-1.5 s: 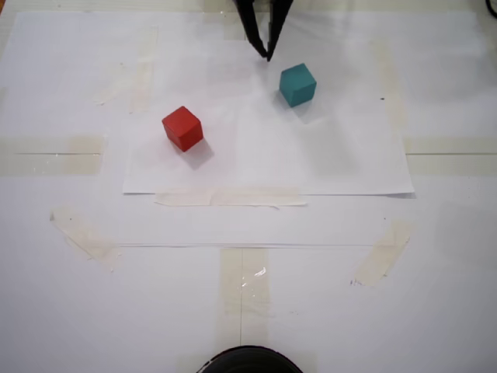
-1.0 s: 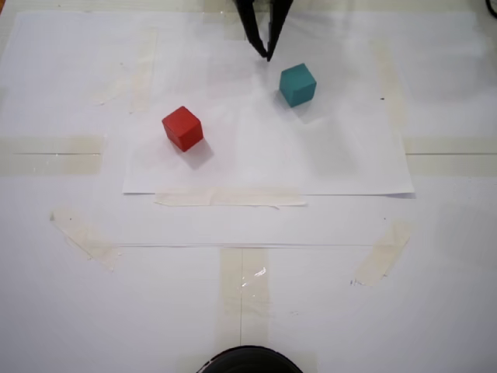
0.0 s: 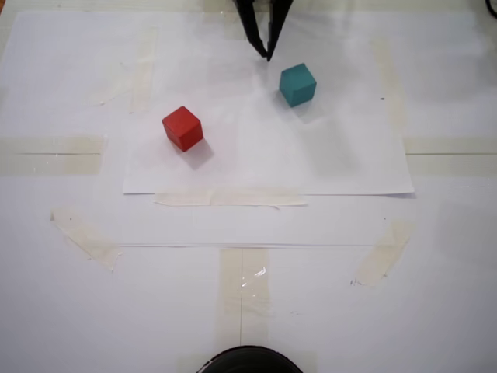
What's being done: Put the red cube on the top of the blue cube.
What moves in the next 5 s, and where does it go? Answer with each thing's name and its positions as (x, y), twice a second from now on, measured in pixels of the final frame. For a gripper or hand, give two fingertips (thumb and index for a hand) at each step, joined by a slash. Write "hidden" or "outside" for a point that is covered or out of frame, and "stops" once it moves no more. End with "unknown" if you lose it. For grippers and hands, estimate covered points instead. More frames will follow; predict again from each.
black robot gripper: (264, 56)/(269, 61) (258, 56)/(262, 61) (251, 57)/(256, 61) (236, 36)/(240, 41) (215, 41)/(220, 46) (196, 67)/(201, 71) (180, 90)/(187, 93) (178, 88)/(184, 91) (172, 92)/(183, 91) (156, 117)/(192, 97) (146, 136)/(205, 104)

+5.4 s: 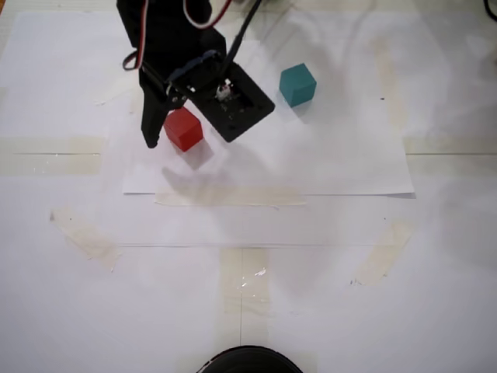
red cube: (182, 128) (182, 128) (182, 128) (188, 127) (195, 116) (222, 76) (249, 35) (294, 23) (300, 36) (305, 54) (303, 61)
black robot gripper: (151, 147)/(208, 113) (157, 149)/(207, 117) (165, 149)/(205, 121) (174, 144)/(205, 120) (181, 133)/(211, 109) (207, 91)/(239, 69) (232, 48)/(266, 30) (276, 35)/(311, 16) (281, 49)/(317, 30) (287, 66)/(322, 48) (287, 73)/(320, 56)

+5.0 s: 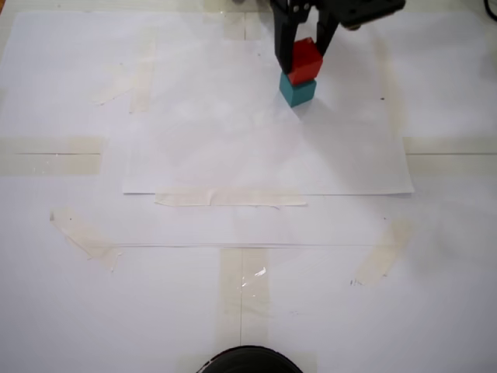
red cube: (303, 61) (302, 66) (302, 66) (302, 66) (302, 66) (302, 66) (302, 66) (302, 66) (309, 75) (316, 85) (322, 92)
teal-blue cube: (297, 85) (297, 85) (297, 85) (297, 85) (297, 85) (297, 85) (297, 85) (297, 85) (247, 79) (196, 74) (156, 70)
black robot gripper: (287, 73)/(320, 56) (287, 78)/(320, 61) (279, 80)/(318, 61) (268, 79)/(323, 63) (254, 71)/(326, 61) (256, 36)/(340, 30) outside outside outside outside outside

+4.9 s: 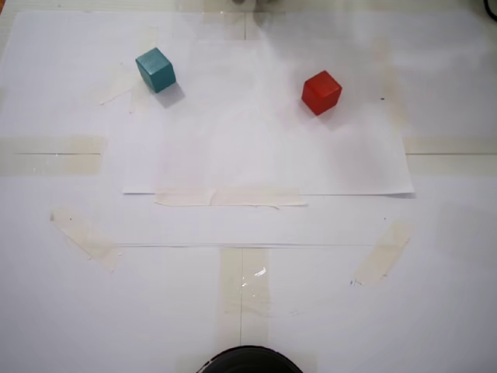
red cube: (322, 92) (322, 92) (322, 92) (322, 92) (322, 92) (322, 92) (322, 92) (326, 91) (330, 83) (313, 63) (260, 38)
black robot gripper: outside outside outside (332, 47)/(339, 46) (312, 72)/(336, 59) (296, 97)/(339, 74) (299, 104)/(340, 80) (309, 106)/(342, 85) (314, 99)/(342, 77) (297, 79)/(326, 56) (243, 56)/(274, 31)

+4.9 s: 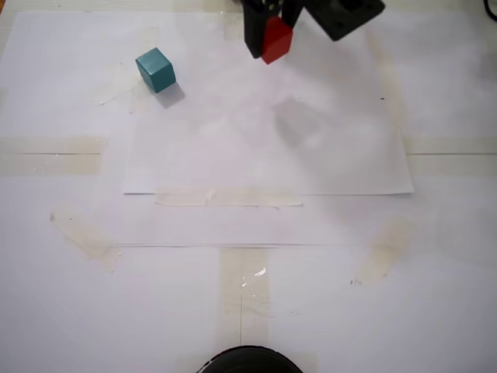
red cube: (273, 40) (209, 30) (154, 26) (146, 37) (144, 42) (148, 48) stops
black robot gripper: (256, 58)/(287, 33) (192, 48)/(224, 26) (137, 44)/(170, 25) (130, 56)/(161, 35) (129, 60)/(160, 39) (133, 65)/(163, 45) (136, 68)/(165, 47) (135, 69)/(166, 49) (128, 66)/(168, 46) (116, 46)/(175, 30) (145, 18)/(216, 13)
human hand: outside outside outside outside (470, 18)/(481, 5) (472, 24)/(474, 5) (473, 27)/(466, 5) (473, 26)/(462, 6) (476, 23)/(459, 6) outside outside

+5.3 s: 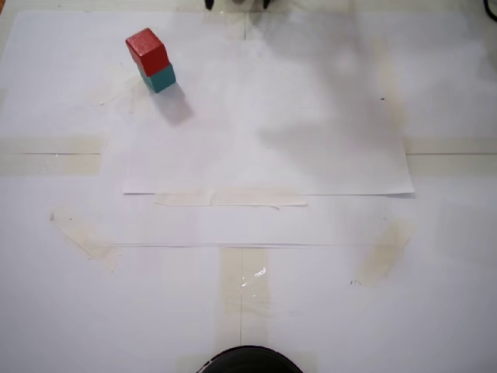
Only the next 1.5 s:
black robot gripper: (209, 9)/(265, 9) (258, 34)/(262, 39) (257, 45)/(262, 49) (257, 55)/(262, 60)

